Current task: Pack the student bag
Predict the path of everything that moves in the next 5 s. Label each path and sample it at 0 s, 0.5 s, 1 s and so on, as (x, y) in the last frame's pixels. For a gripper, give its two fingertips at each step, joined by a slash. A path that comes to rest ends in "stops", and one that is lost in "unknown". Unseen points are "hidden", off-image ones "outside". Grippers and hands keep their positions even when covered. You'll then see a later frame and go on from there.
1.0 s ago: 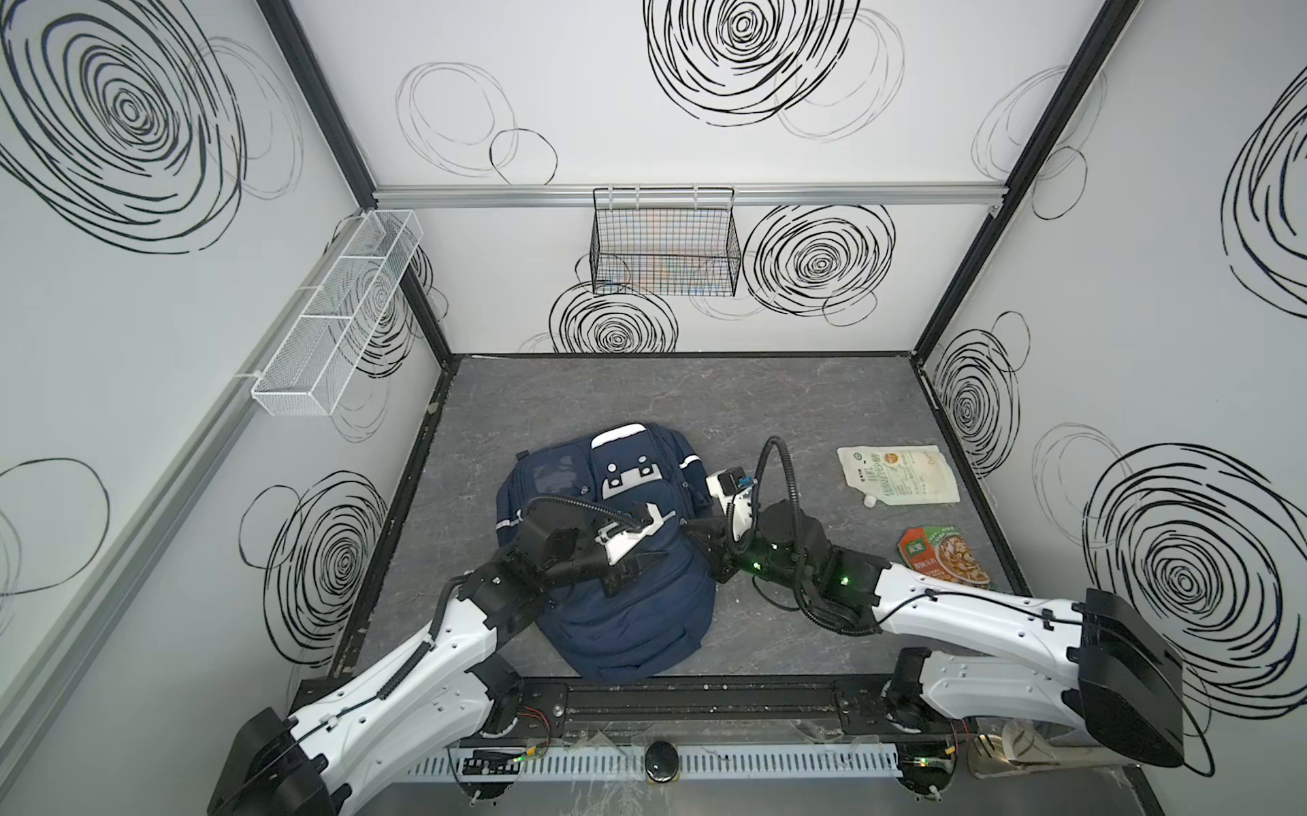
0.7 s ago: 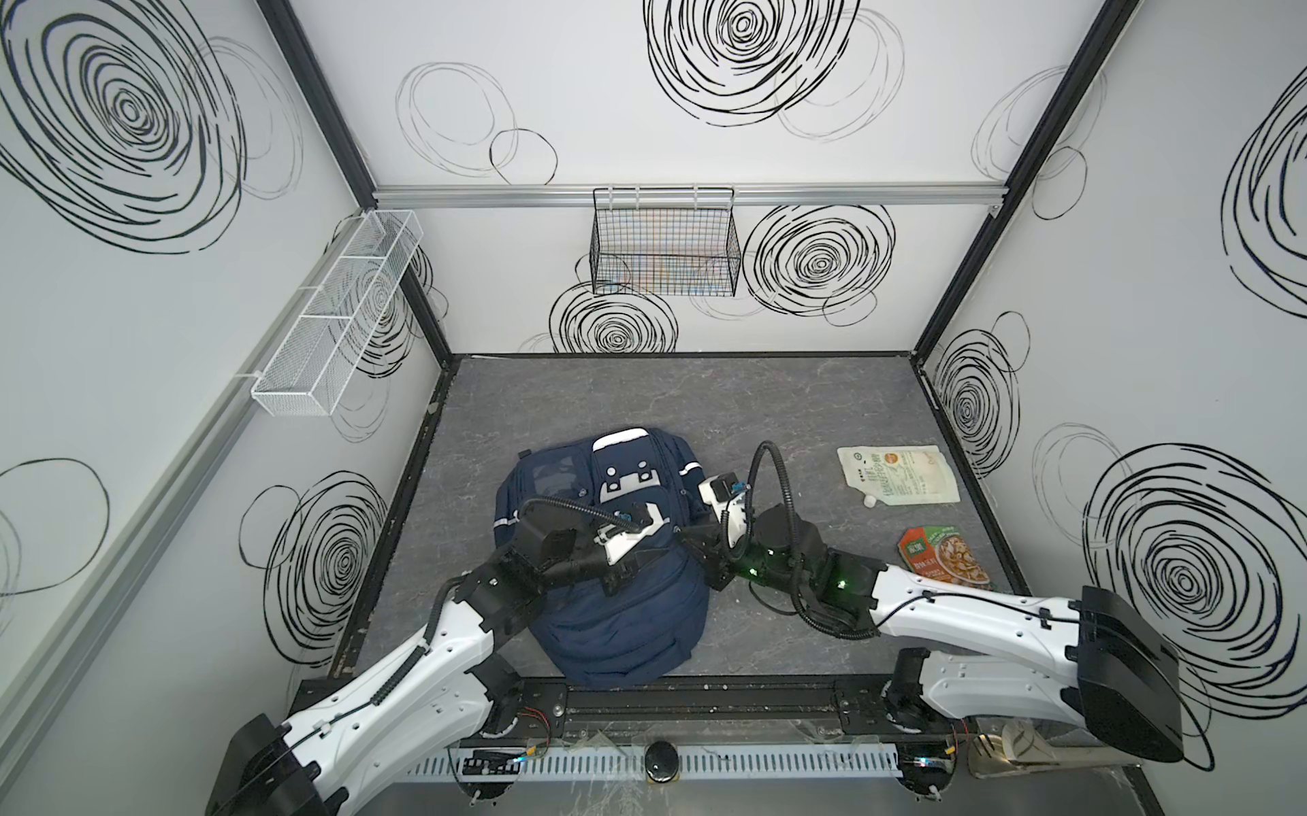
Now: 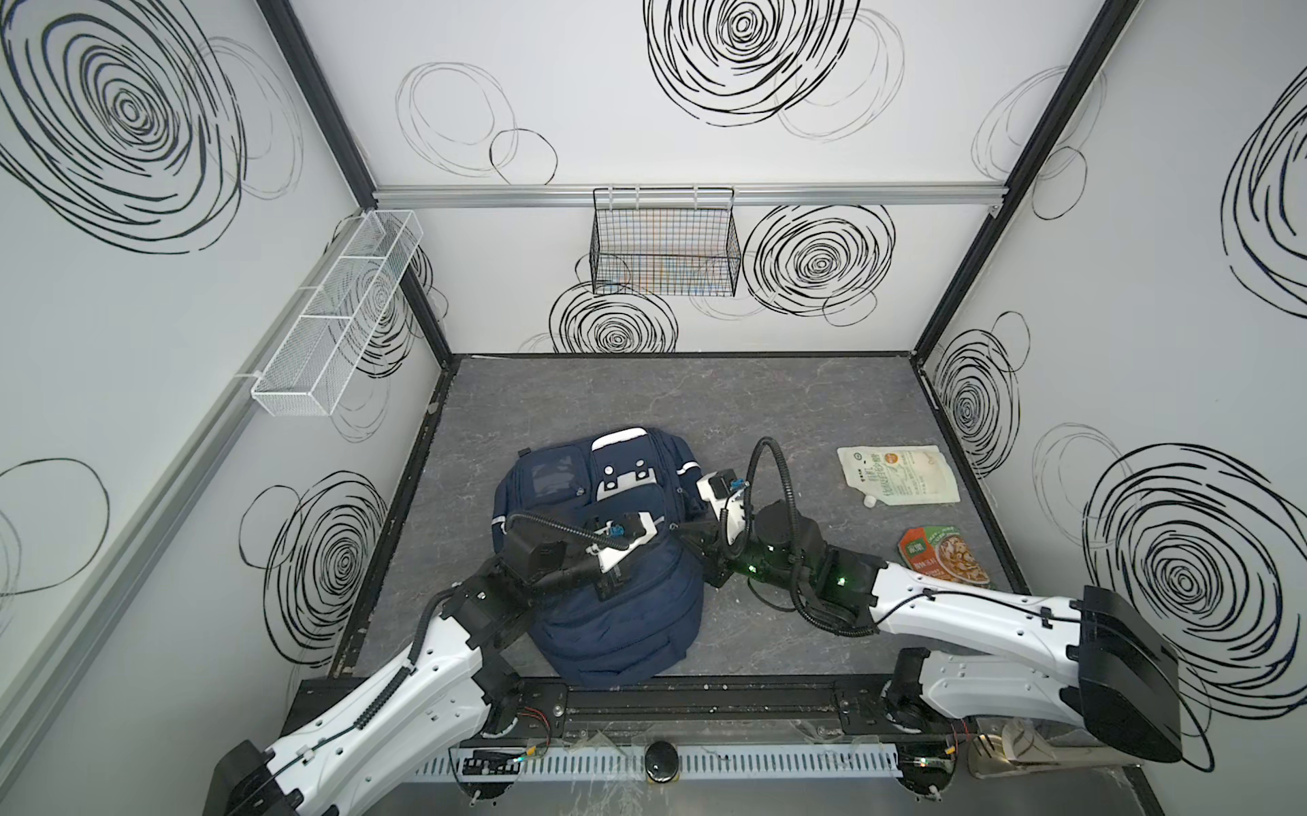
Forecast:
navy blue backpack: (602, 553) (604, 555) (604, 553) (635, 537) (645, 520) (635, 512) (627, 504) (627, 504) (627, 504) (627, 504) (636, 497)
left gripper: (631, 571)/(625, 583) (629, 573)/(623, 585) (629, 573)/(623, 585) (651, 545)/(647, 557) (658, 535)/(655, 547) (652, 526)/(649, 538) (627, 506)/(634, 519) (594, 490)/(601, 506) (549, 486)/(559, 502) (537, 500)/(545, 514) (546, 489)/(555, 504)
right gripper: (672, 530)/(676, 524) (676, 524)/(680, 518) (676, 520)/(680, 514) (703, 502)/(707, 496) (713, 496)/(717, 490) (704, 487)/(708, 481) (742, 463)/(743, 451) (781, 466)/(782, 449) (835, 483)/(846, 465) stops

